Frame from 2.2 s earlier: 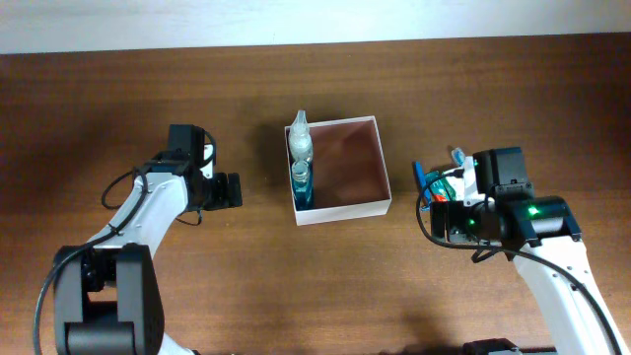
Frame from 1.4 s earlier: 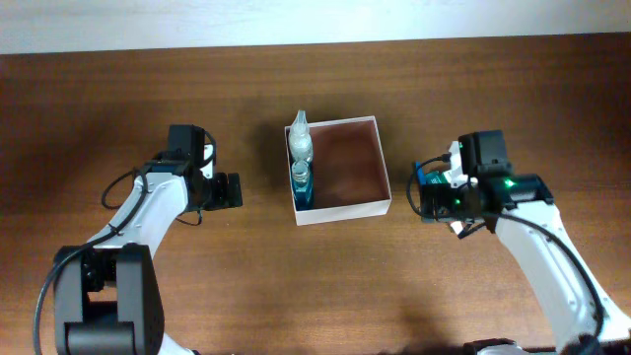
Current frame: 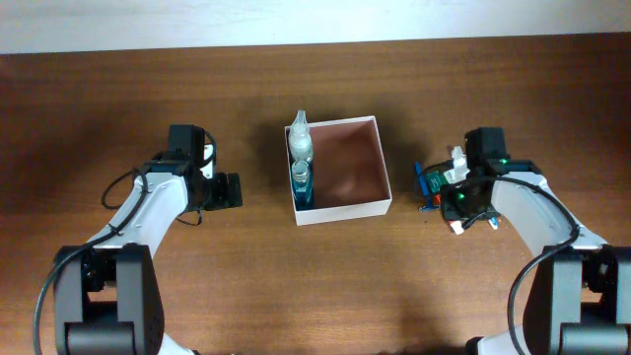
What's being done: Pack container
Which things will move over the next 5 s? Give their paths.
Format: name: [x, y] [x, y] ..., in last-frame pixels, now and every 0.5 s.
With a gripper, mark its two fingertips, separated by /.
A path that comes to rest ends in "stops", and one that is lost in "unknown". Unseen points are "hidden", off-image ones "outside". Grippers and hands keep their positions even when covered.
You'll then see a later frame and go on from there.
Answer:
teal toothpaste tube: [445, 200] [443, 202] [442, 202] [442, 202] [441, 204] [442, 201] [449, 181] [399, 166] [362, 157] [352, 159] [349, 168]
robot's right gripper: [444, 211]/[461, 210] [439, 212]/[455, 211] [434, 213]/[448, 211] [434, 212]/[448, 210] [437, 217]/[449, 215] [442, 221]/[444, 221] [448, 195]/[448, 195] [397, 178]/[398, 178] [359, 176]/[360, 176] [353, 176]/[353, 176] [350, 181]/[351, 181]

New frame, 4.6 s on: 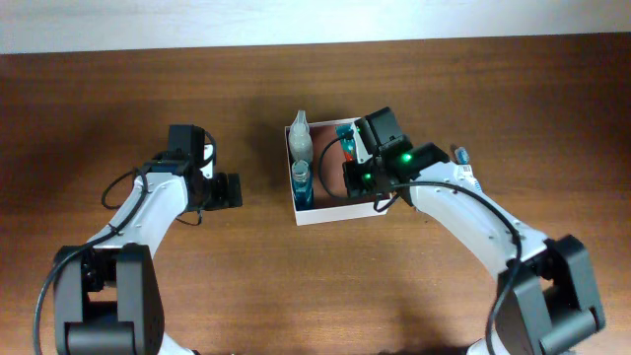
teal toothpaste tube: [351, 160] [349, 171] [331, 178] stops
robot's right gripper: [352, 178]/[353, 178] [345, 182]/[356, 179] [345, 183]/[361, 180] [352, 179]/[352, 179] [331, 192]/[331, 192] [332, 193]/[332, 193] [333, 196]/[333, 196] [334, 200]/[334, 200] [335, 203]/[335, 203] [339, 177]/[340, 177] [411, 157]/[423, 157]

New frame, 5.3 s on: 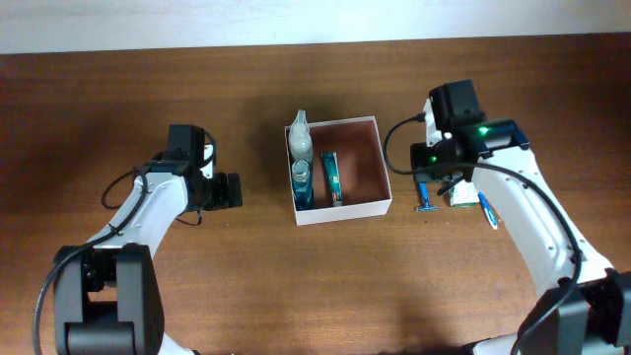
blue disposable razor: [423, 187] [423, 187] [423, 187] [423, 187] [426, 187] [430, 191] [411, 173] [378, 151] [356, 163] [349, 176] [347, 179]
robot's right gripper: [420, 167]/[432, 166] [412, 175]/[425, 173] [405, 184]/[427, 181] [420, 188]/[437, 188] [424, 188]/[431, 188] [427, 193]/[428, 193] [418, 158]/[418, 158] [362, 154]/[362, 154] [349, 166]/[350, 166] [341, 171]/[353, 168] [375, 155]/[389, 153]

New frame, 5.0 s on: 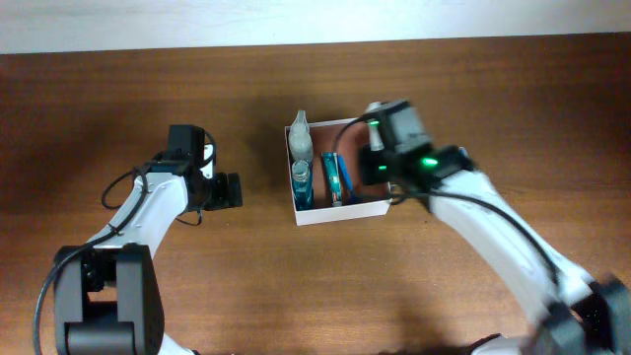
robot's right gripper: [367, 157]/[380, 155] [476, 168]/[504, 174] [450, 180]/[478, 183] [442, 191]/[469, 193] [435, 191]/[461, 193] [445, 180]/[473, 181] [445, 184]/[473, 185] [442, 196]/[469, 198] [441, 198]/[467, 200] [446, 195]/[462, 197] [447, 195]/[460, 195]

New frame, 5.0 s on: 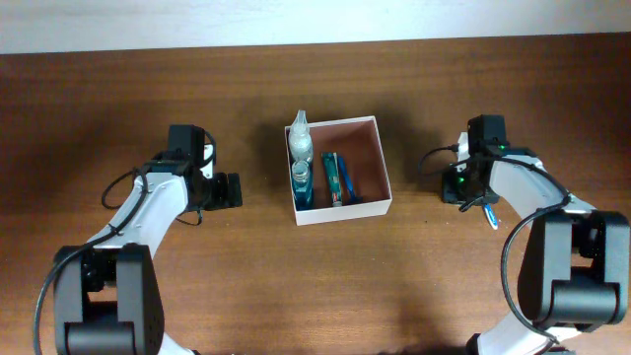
green and white soap packet: hidden [440, 162] [406, 160] [372, 161] [362, 167] [358, 176] stops
robot's right gripper: [446, 195]/[460, 196] [430, 179]/[444, 178] [389, 170]/[404, 168] [359, 170]/[373, 168] [351, 177]/[364, 175] [341, 179]/[356, 177] [384, 145]/[405, 144] [489, 157]/[518, 166] [471, 171]/[503, 180] [454, 178]/[492, 188] [453, 190]/[488, 199]

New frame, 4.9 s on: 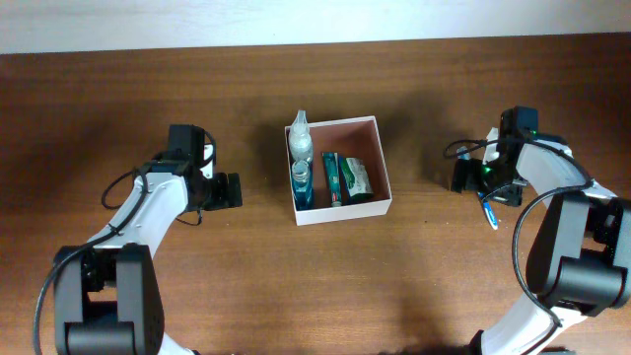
blue and white toothbrush: [478, 187] [472, 189] [469, 190] [469, 190] [469, 190] [467, 190] [463, 188] [447, 174] [414, 152] [381, 146] [357, 155]
robot's right gripper: [452, 188]/[491, 199] [442, 190]/[469, 200] [449, 195]/[475, 203] [452, 192]/[477, 194] [448, 188]/[470, 189] [458, 192]/[464, 192] [461, 192]/[461, 192] [448, 173]/[448, 173] [404, 153]/[404, 153] [370, 146]/[370, 146] [348, 161]/[349, 161]

